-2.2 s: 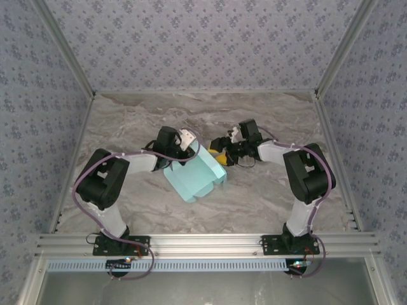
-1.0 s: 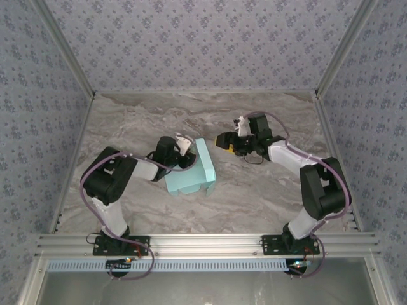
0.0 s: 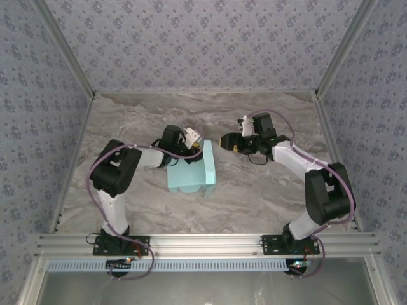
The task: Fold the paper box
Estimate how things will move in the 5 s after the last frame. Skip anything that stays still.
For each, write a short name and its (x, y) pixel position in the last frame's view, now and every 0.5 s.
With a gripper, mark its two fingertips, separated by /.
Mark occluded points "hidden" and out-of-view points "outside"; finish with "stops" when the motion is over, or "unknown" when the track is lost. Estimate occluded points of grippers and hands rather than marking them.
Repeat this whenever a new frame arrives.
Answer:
mint green paper box: (193, 168) (210, 172) (205, 176) (207, 176) (206, 177) (205, 176) (203, 176) (193, 173) (188, 172) (189, 170) (190, 167)
robot's left gripper: (200, 148)/(204, 152) (206, 156)/(206, 157) (199, 159)/(200, 160) (196, 156)/(200, 160) (195, 150)/(201, 155) (202, 152)/(203, 153) (192, 152)/(193, 153) (175, 151)/(176, 151) (176, 151)/(177, 152) stops
robot's right gripper: (220, 144)/(229, 147) (216, 146)/(224, 151) (208, 141)/(217, 145) (201, 145)/(211, 148) (202, 147)/(212, 149) (202, 148)/(212, 150) (220, 146)/(233, 144) (226, 163)/(238, 155) (215, 161)/(226, 151) (209, 166)/(222, 158) (214, 163)/(227, 152)

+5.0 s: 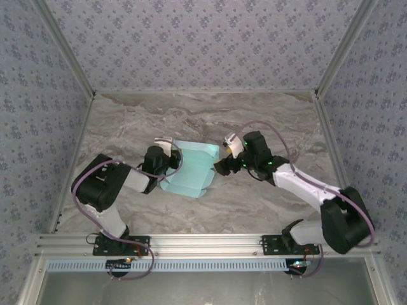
robot's left gripper: (179, 150)/(180, 150) (180, 152)/(180, 152) (182, 154)/(183, 154) (177, 152)/(178, 152) (175, 153)/(176, 153) (171, 152)/(172, 152) (168, 153)/(170, 153) (169, 153)/(170, 153) (169, 154)/(170, 153) stops
robot's right gripper: (215, 163)/(227, 152) (227, 157)/(238, 146) (212, 159)/(216, 153) (204, 153)/(210, 148) (201, 151)/(207, 147) (199, 147)/(210, 143) (194, 152)/(207, 142) (209, 156)/(219, 145) (205, 153)/(211, 145) (196, 148)/(202, 142) (197, 146)/(203, 141)

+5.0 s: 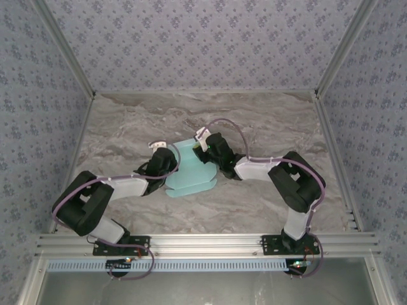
robot's right gripper: (197, 146)/(203, 141) (201, 143)/(204, 142) (199, 147)/(210, 144) (201, 151)/(214, 144) (200, 153)/(207, 147) (197, 158)/(208, 148) (208, 154)/(217, 143) (199, 152)/(204, 145) (199, 142)/(204, 139) (205, 140)/(207, 140) (206, 143)/(213, 142)

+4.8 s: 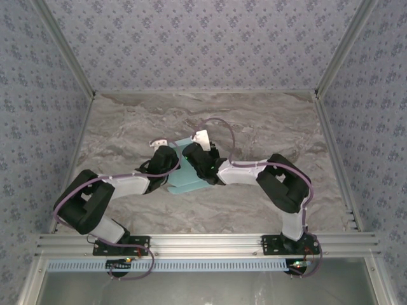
robot's right gripper: (206, 143)/(208, 142) (205, 147)/(218, 144) (205, 147)/(219, 140) (201, 150)/(211, 143) (202, 139)/(205, 138) (208, 140)/(210, 140) (213, 144)/(221, 145) (204, 146)/(216, 144) (208, 150)/(223, 142) (206, 159)/(214, 146) (204, 161)/(209, 150)

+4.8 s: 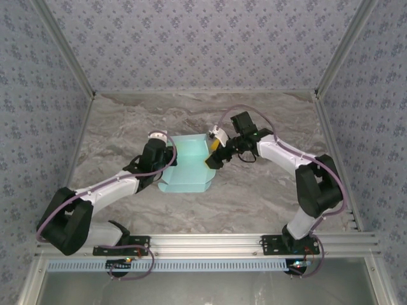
mint green paper box: (188, 162) (189, 163) (185, 166) (186, 165) (182, 171) (178, 176) (178, 177) (187, 175) (191, 174) (193, 165) (199, 150)
robot's left gripper: (172, 148)/(173, 148) (174, 148)/(174, 148) (170, 150)/(171, 150) (172, 149)/(173, 149) (181, 142)/(182, 143) (182, 160)/(184, 165) (184, 137)/(189, 146) (130, 138)/(147, 136) (127, 152)/(142, 145) (131, 156)/(145, 149) (139, 161)/(154, 152)
robot's right gripper: (204, 162)/(211, 149) (203, 159)/(206, 152) (199, 161)/(204, 155) (205, 156)/(216, 144) (245, 138)/(264, 139) (247, 142)/(265, 145) (228, 150)/(245, 145) (190, 151)/(197, 135) (196, 161)/(197, 147) (194, 159)/(195, 154) (220, 155)/(225, 153)

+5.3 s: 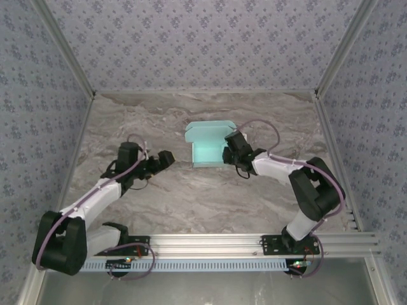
mint green paper box: (211, 144) (211, 144) (209, 145) (209, 146) (205, 144) (209, 139) (209, 135) (207, 138) (205, 141) stops
robot's left gripper: (160, 167)/(174, 158) (173, 155)/(187, 149) (171, 158)/(184, 152) (171, 161)/(185, 155) (172, 161)/(185, 155) (176, 158)/(188, 153) (181, 149)/(191, 147) (185, 149)/(192, 148) (187, 149)/(191, 149) stops
robot's right gripper: (227, 153)/(231, 154) (224, 141)/(234, 143) (222, 148)/(230, 147) (224, 149)/(231, 148) (223, 153)/(225, 153) (224, 147)/(226, 147) (222, 145)/(224, 145) (218, 145)/(220, 145) (216, 147)/(227, 146) (228, 148)/(237, 146) (219, 149)/(226, 145)

